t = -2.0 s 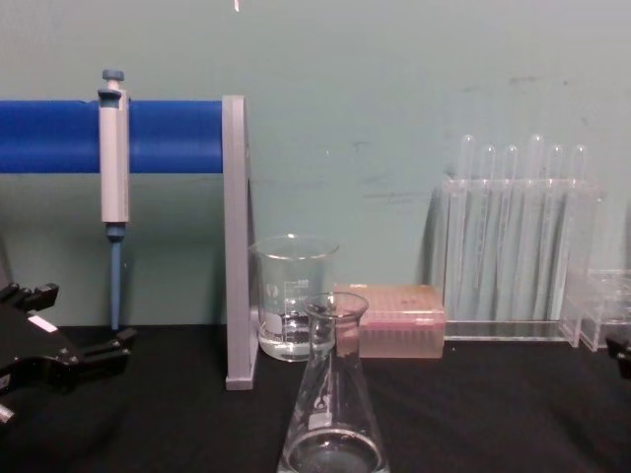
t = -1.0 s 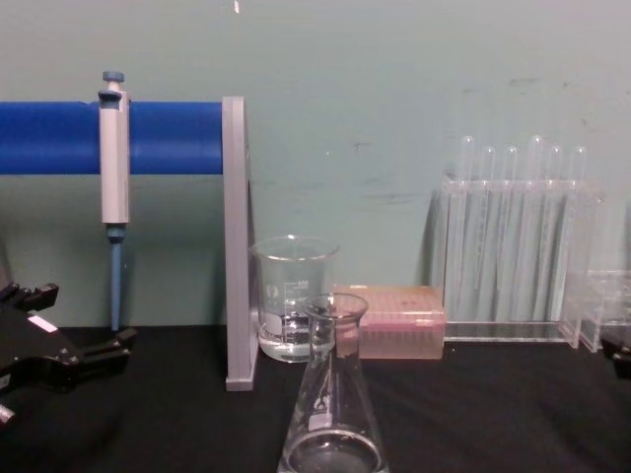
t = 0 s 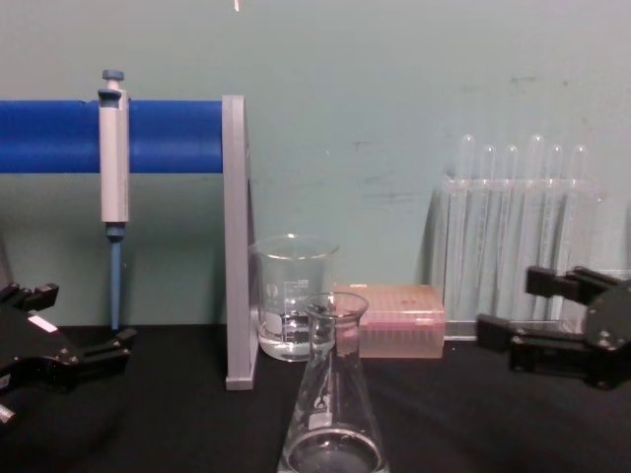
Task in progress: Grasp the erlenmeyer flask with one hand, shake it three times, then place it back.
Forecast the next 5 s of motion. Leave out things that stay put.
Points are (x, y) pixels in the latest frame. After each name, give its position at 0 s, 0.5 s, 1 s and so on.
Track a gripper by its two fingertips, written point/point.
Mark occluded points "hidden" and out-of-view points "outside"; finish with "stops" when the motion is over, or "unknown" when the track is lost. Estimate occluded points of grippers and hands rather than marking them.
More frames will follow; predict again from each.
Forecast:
glass erlenmeyer flask: (334, 407) (334, 407) (334, 407) (334, 407) (334, 407) (334, 407) (335, 406) (337, 404) (338, 403) (339, 372) (350, 321)
robot's right gripper: (478, 325)/(526, 276) (402, 341)/(443, 289) (343, 342)/(384, 296) (307, 344)/(350, 300) (289, 352)/(332, 310) (287, 353)/(330, 310) (289, 349)/(327, 313) (299, 339)/(319, 320) (299, 339)/(319, 320) (303, 305)/(323, 288) (323, 225)/(346, 213)

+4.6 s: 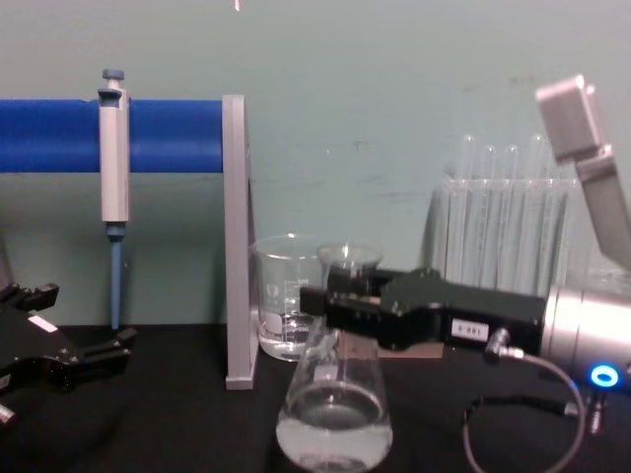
glass erlenmeyer flask: (339, 364) (353, 310) (363, 279) (366, 281) (367, 283) (352, 289) (325, 300) (328, 294) (384, 264) (442, 253) (438, 254)
robot's right gripper: (306, 289)/(327, 273) (326, 214)/(351, 203) (333, 207)/(359, 195) (338, 208)/(364, 198) (337, 209)/(363, 199) (320, 210)/(345, 199) (286, 223)/(309, 209) (291, 216)/(316, 203) (356, 191)/(386, 181) (423, 181)/(456, 173) (427, 181)/(461, 174)

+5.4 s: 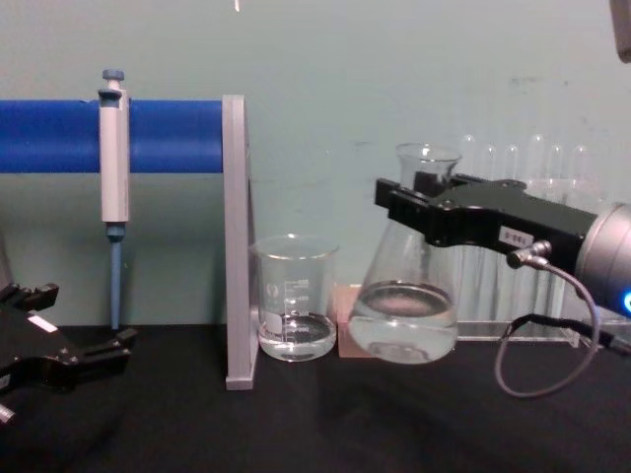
glass erlenmeyer flask: (410, 257) (359, 268) (320, 289) (350, 279) (427, 264) (471, 262) (476, 263) (424, 267) (378, 274) (364, 280) (359, 290)
robot's right gripper: (384, 186)/(416, 177) (326, 195)/(356, 181) (282, 211)/(311, 194) (314, 201)/(344, 187) (408, 191)/(441, 183) (459, 193)/(494, 186) (454, 192)/(489, 185) (395, 195)/(427, 185) (341, 200)/(371, 186) (329, 204)/(358, 190) (324, 214)/(353, 201)

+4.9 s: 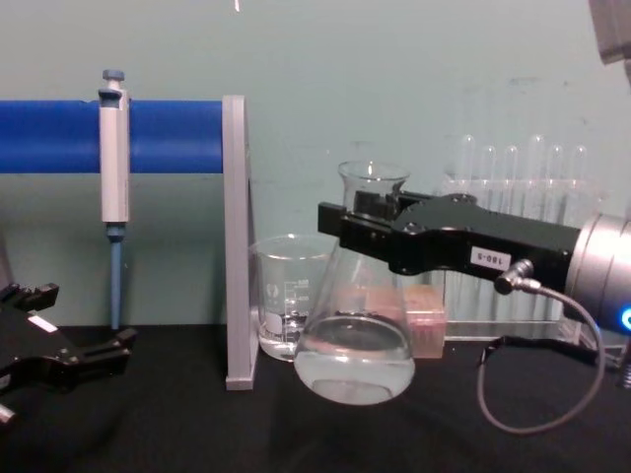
glass erlenmeyer flask: (360, 287) (354, 307) (349, 337) (345, 354) (341, 371) (338, 383) (338, 392) stops
robot's right gripper: (326, 211)/(355, 198) (318, 234)/(344, 219) (311, 269)/(337, 253) (307, 297)/(331, 280) (301, 309)/(325, 292) (298, 316)/(322, 298) (297, 325)/(321, 307) (295, 332)/(319, 314) (298, 333)/(322, 315) (298, 334)/(322, 316) (287, 345)/(331, 311)

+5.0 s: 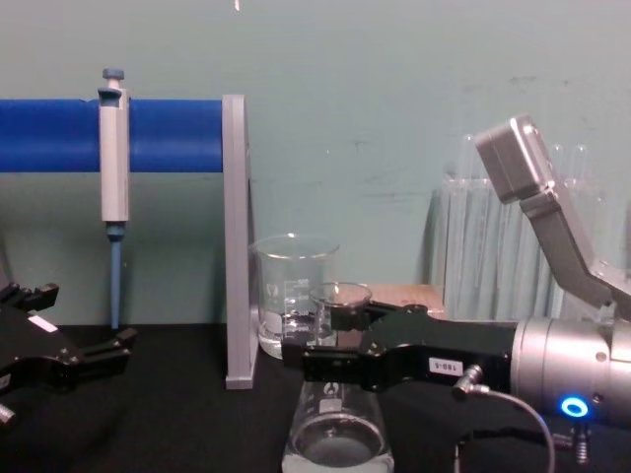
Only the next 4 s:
robot's right gripper: (287, 345)/(331, 311) (284, 347)/(336, 307) (289, 343)/(341, 304) (320, 336)/(370, 297) (392, 329)/(442, 295) (453, 289)/(518, 266) (457, 305)/(525, 286) (454, 317)/(520, 299) (453, 317)/(520, 299)

